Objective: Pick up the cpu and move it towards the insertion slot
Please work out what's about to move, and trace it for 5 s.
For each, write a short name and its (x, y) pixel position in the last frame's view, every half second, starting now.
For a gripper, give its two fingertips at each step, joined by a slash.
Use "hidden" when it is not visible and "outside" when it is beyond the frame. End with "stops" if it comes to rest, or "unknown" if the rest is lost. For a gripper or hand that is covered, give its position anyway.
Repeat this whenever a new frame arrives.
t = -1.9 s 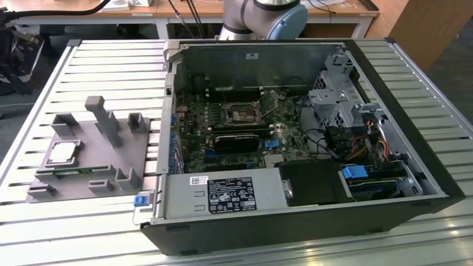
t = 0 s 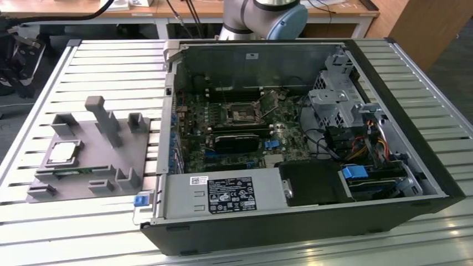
gripper: (29, 93)/(28, 93) (29, 95)/(28, 95) (28, 98)/(28, 98) (29, 99)/(28, 99) (29, 99)/(29, 99) (30, 101)/(30, 101) (31, 101)/(30, 101) stops

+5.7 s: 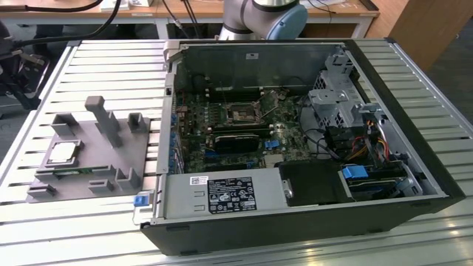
gripper: (33, 105)/(33, 105) (31, 106)/(31, 106) (30, 107)/(30, 107) (30, 107)/(30, 107) (31, 109)/(30, 109) (39, 109)/(23, 110) (43, 110)/(20, 110) (44, 110)/(20, 111) (46, 111)/(18, 111) (47, 113)/(19, 113) (48, 115)/(21, 115)

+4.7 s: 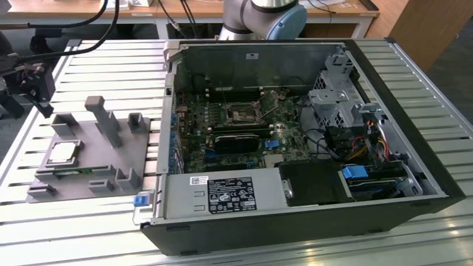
gripper: (47, 114)/(20, 114) (48, 115)/(21, 116) (50, 116)/(23, 117) (51, 118)/(24, 118) (51, 119)/(25, 119) (52, 120)/(25, 120) (52, 121)/(26, 121) (55, 121)/(22, 122) stops

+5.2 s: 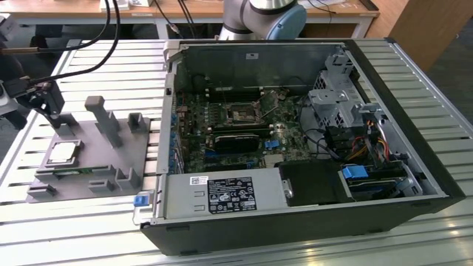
gripper: (56, 125)/(24, 125) (57, 125)/(24, 126) (57, 126)/(25, 127) (57, 127)/(25, 128) (57, 128)/(25, 129) (57, 129)/(25, 130) (57, 131)/(25, 132) (58, 132)/(26, 133) stops

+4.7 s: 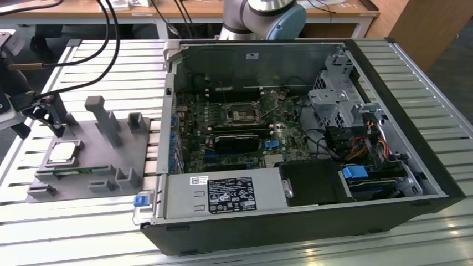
gripper: (59, 133)/(28, 134) (59, 134)/(28, 135) (60, 135)/(29, 136) (60, 136)/(29, 137) (61, 136)/(30, 137) (62, 137)/(31, 138) (63, 138)/(32, 139) (64, 139)/(34, 140) stops

